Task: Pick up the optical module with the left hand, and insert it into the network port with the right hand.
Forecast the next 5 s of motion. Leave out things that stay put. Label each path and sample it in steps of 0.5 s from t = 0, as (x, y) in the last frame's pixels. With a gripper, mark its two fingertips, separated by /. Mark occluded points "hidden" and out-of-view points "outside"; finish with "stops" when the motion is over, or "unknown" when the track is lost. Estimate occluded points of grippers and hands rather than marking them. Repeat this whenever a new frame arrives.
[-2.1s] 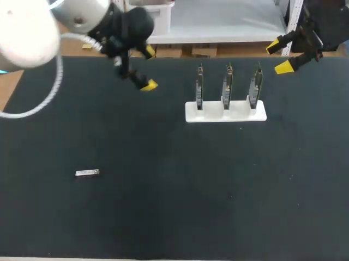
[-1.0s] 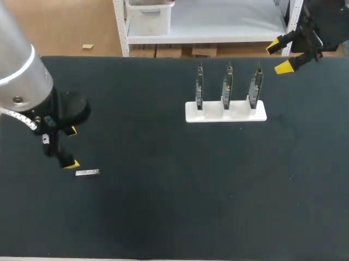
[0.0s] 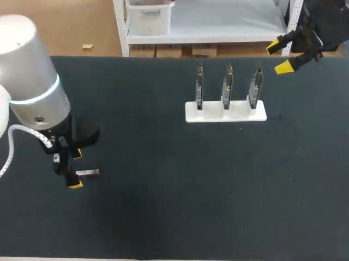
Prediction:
small silver optical module: (87, 173) (87, 173) (87, 173) (87, 173) (96, 164) (120, 120) (134, 62) (161, 32) (199, 29) (238, 25) (254, 30)
robot's left gripper: (77, 157)/(77, 185) (79, 160)/(78, 188) (81, 161)/(79, 188) (82, 171)/(81, 179) (89, 166)/(89, 170) (115, 130)/(116, 134) (126, 64)/(128, 67) (161, 19)/(164, 23) (212, 17)/(213, 20) (243, 28)/(244, 31) (254, 37)/(254, 40)

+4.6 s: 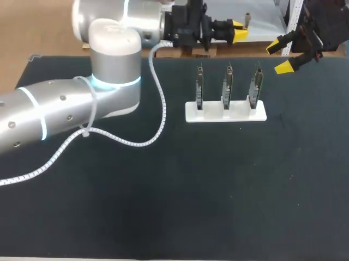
small silver optical module: (246, 24) (256, 32) (261, 37) (265, 41) (269, 44) (267, 45) (266, 46) (266, 48) stops
robot's left gripper: (246, 31)/(247, 34) (255, 38)/(256, 41) (265, 43)/(266, 47) (269, 48)/(270, 51) (269, 50)/(270, 53) (267, 51)/(268, 54) (267, 52)/(268, 55) (266, 54)/(267, 57) stops

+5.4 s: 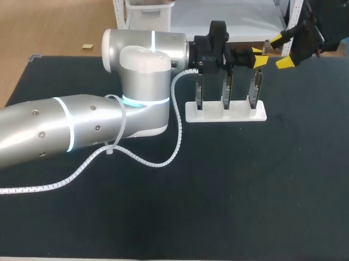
robot's left gripper: (265, 56)/(266, 59) (265, 56)/(266, 59) (265, 56)/(266, 59) (265, 56)/(266, 59) (265, 56)/(266, 59) (265, 56)/(266, 59) (265, 56)/(266, 59) (265, 56)/(266, 59) (265, 55)/(267, 61) (262, 48)/(269, 67) (254, 49)/(261, 70)
robot's right gripper: (277, 64)/(271, 46) (282, 55)/(274, 37) (278, 55)/(269, 36) (273, 54)/(265, 36) (270, 54)/(261, 36) (269, 53)/(261, 35) (268, 52)/(260, 35) (265, 46)/(263, 42) stops

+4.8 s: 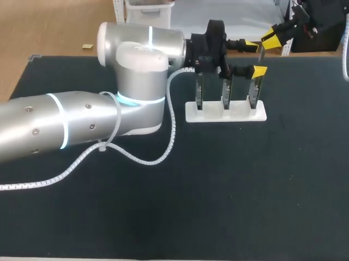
robot's left gripper: (258, 49)/(265, 70) (253, 54)/(260, 76) (251, 60)/(257, 81) (249, 63)/(255, 84) (251, 66)/(256, 86) stops

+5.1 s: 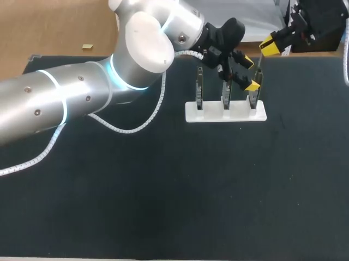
small silver optical module: (261, 58) (261, 59) (260, 60) (261, 59) (262, 60) (261, 63) (261, 64) (260, 65) (260, 67) stops
robot's right gripper: (262, 52)/(261, 49) (261, 54)/(260, 51) (261, 54)/(260, 52) (261, 52)/(260, 50) (262, 53)/(261, 51) (262, 56)/(261, 53) (262, 57)/(261, 54) (261, 59)/(260, 56) (260, 60)/(259, 57) (261, 61)/(258, 52) (269, 56)/(264, 39)

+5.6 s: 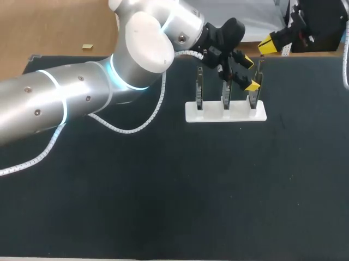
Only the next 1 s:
robot's right gripper: (260, 50)/(259, 49) (259, 56)/(259, 56) (258, 62)/(258, 62)

